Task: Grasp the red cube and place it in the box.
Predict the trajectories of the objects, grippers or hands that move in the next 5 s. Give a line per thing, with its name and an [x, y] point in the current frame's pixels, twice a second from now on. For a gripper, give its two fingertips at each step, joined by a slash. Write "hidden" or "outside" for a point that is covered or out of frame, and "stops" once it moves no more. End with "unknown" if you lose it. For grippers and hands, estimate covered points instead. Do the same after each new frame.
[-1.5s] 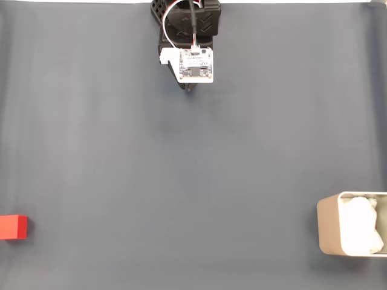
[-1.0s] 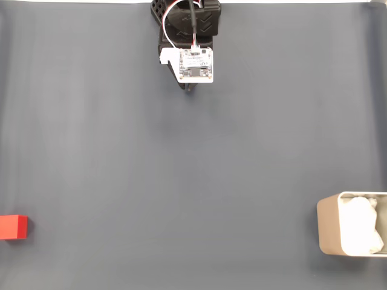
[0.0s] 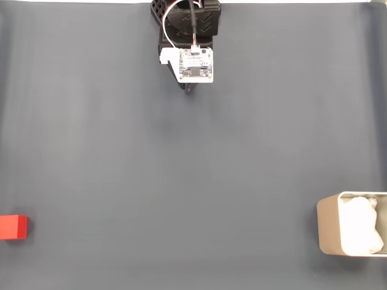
gripper: [191, 73]/[191, 73] [191, 73]/[191, 73] [191, 94]/[191, 94] [191, 99]/[191, 99] [177, 93]/[177, 94] [140, 109]/[140, 109] [90, 141]/[89, 141] [58, 173]/[55, 175] [22, 197]/[2, 210] [2, 200]/outside [6, 210]/outside

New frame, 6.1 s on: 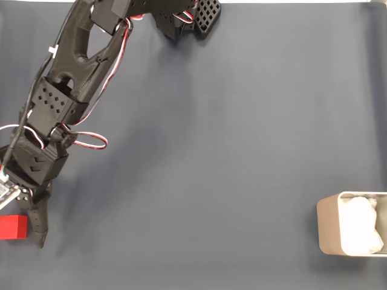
red cube: [11, 227] [11, 227] [12, 227] [12, 228] [14, 231] [14, 231] [13, 231] [14, 232] [16, 234] stops
gripper: [6, 226]/outside outside outside [21, 222]/outside [27, 223]/outside [18, 224]/outside [3, 227]/outside [12, 233]/outside [17, 237]/outside stops

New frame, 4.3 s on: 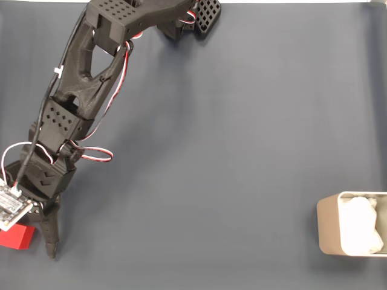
red cube: [17, 236] [16, 236] [13, 236] [11, 234] [39, 232] [85, 231] [154, 225] [229, 217] [304, 210] [356, 211] [373, 211]
gripper: [17, 237]/outside [18, 236]/outside [16, 237]/outside [14, 239]/[2, 248] [23, 237]/[12, 245] [80, 236]/[73, 246] [156, 239]/[154, 249] [235, 233]/[238, 243] [296, 217]/[304, 226] [346, 219]/[358, 228] [366, 219]/[379, 227]

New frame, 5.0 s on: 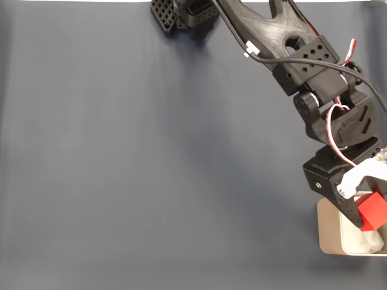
red cube: [373, 211] [372, 215] [372, 218] [361, 224] [350, 230] stops
gripper: [366, 219]/[379, 227] [366, 220]/[377, 228] [367, 224]/[379, 232] [367, 224]/[381, 235] [375, 226]/outside [375, 226]/outside [375, 226]/outside [343, 236]/[344, 237] [218, 174]/[218, 174] [198, 108]/[198, 108] [193, 88]/[193, 88]

